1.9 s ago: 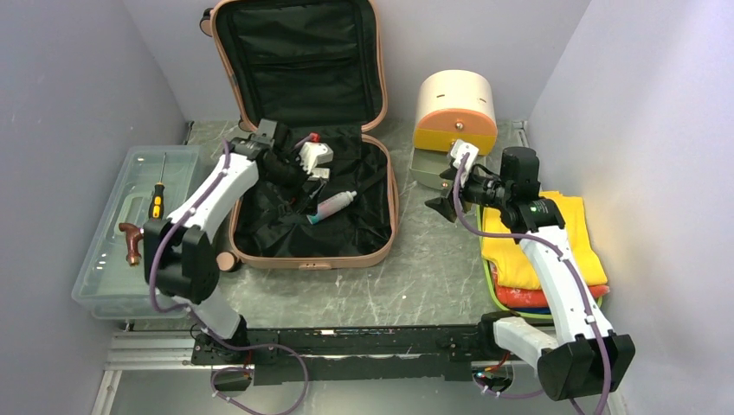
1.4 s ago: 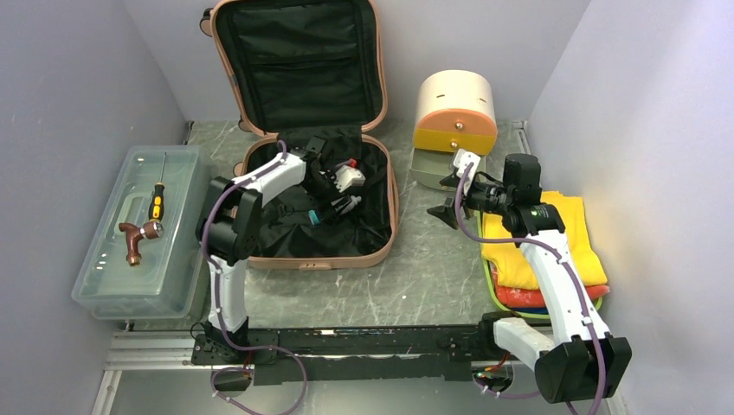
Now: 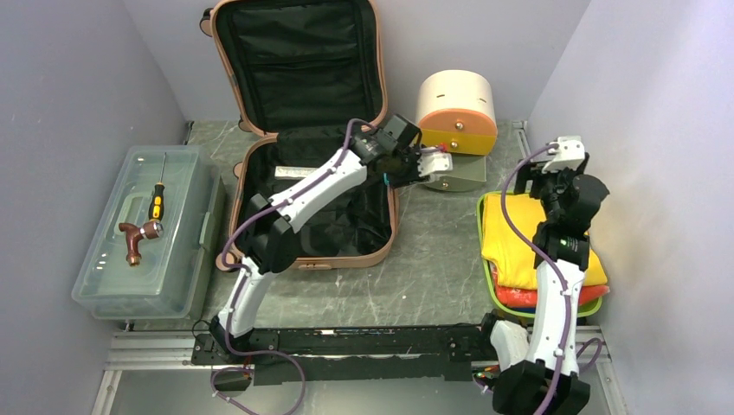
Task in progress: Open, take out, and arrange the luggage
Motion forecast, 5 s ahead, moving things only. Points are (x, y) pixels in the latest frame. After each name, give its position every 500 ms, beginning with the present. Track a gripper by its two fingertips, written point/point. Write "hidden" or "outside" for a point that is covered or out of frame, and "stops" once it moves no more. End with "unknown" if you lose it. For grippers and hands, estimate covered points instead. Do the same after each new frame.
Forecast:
pink and teal bottle: (405, 175) hidden hidden hidden hidden (448, 164) stops
left gripper: (404, 185)/(412, 172) (421, 186)/(428, 170) (438, 188)/(443, 169) (437, 186)/(443, 166) (354, 170)/(368, 156) (302, 167)/(318, 155) (306, 180)/(314, 167) (307, 181)/(314, 167) (314, 184)/(319, 169) (322, 185)/(327, 170) (344, 178)/(350, 167)
right gripper: (515, 193)/(525, 167) (521, 195)/(530, 169) (526, 197)/(535, 171) stops

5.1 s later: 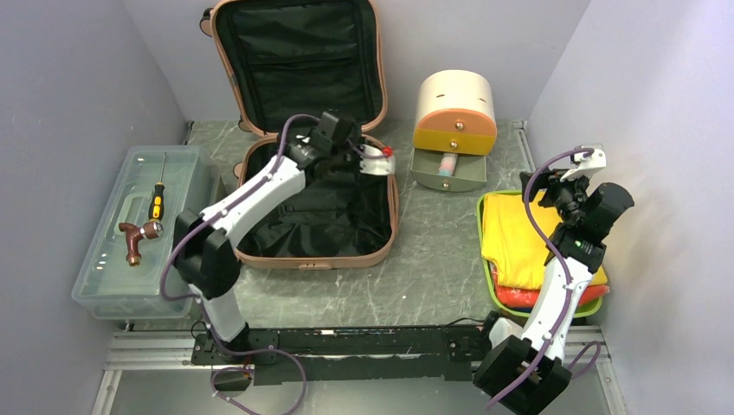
long white box: hidden hidden hidden hidden hidden (354, 154) (349, 165) (350, 169) (351, 174) (359, 168) (393, 159)
left gripper: (350, 175)/(357, 166) (428, 223)/(441, 207) (440, 241)/(458, 224) (413, 200)/(426, 186) (385, 159)/(393, 148) (361, 137)/(366, 130) (352, 145)/(357, 138) (353, 150)/(358, 143) (354, 154)/(359, 148) (338, 160)/(346, 137) (270, 173)/(286, 150)
right gripper: (529, 201)/(522, 173) (533, 202)/(529, 174) (565, 207)/(585, 175) (515, 202)/(533, 168) (464, 196)/(479, 161) (412, 185)/(423, 149) (381, 162)/(389, 132) (366, 163)/(377, 138) (351, 165)/(364, 144) (355, 165)/(365, 152) (388, 161)/(396, 151)

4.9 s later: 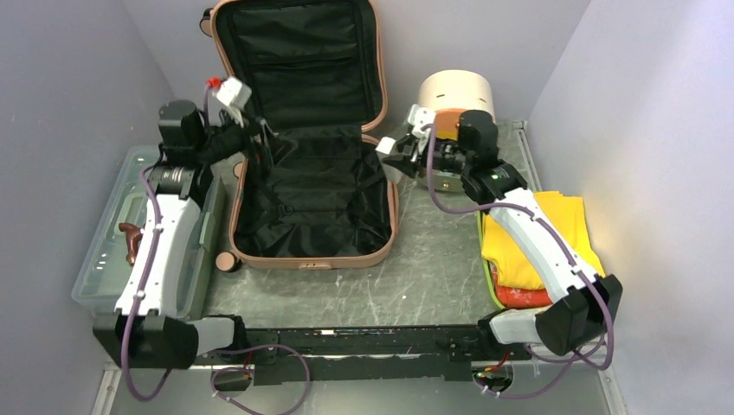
long white box: (389, 159) (430, 160) (423, 164) (421, 163) hidden hidden hidden hidden hidden hidden hidden
cream and orange drawer organizer: (454, 128) (454, 128) (454, 128) (454, 128) (454, 128) (455, 121) (456, 116) stops
left gripper: (272, 165)/(288, 142) (258, 237)/(273, 215) (250, 246)/(269, 232) (245, 247)/(268, 232) stops
right gripper: (383, 160)/(392, 150) (427, 166)/(431, 156) (422, 171)/(423, 159) (421, 173)/(422, 161) (423, 183)/(421, 168) (412, 190)/(410, 177) (414, 185)/(412, 174) (424, 172)/(424, 162) (423, 170)/(424, 161) (421, 169)/(424, 160) (420, 142)/(431, 125)

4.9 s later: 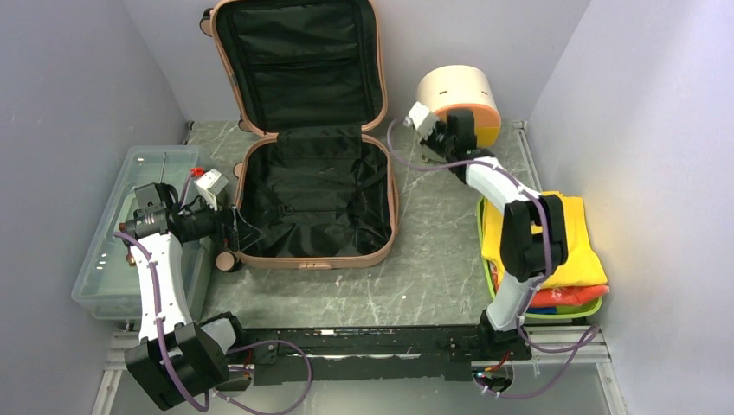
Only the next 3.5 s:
cream and orange drawer organizer: (458, 111) (459, 111) (460, 111) (476, 115) (492, 119) (503, 124) (499, 125) (497, 125)
right gripper: (422, 144)/(432, 128) (400, 123)/(422, 97) (378, 102)/(411, 66) (397, 104)/(431, 69) (417, 106)/(452, 73) (430, 110)/(465, 76) (444, 108)/(493, 69) (461, 230)/(457, 201)

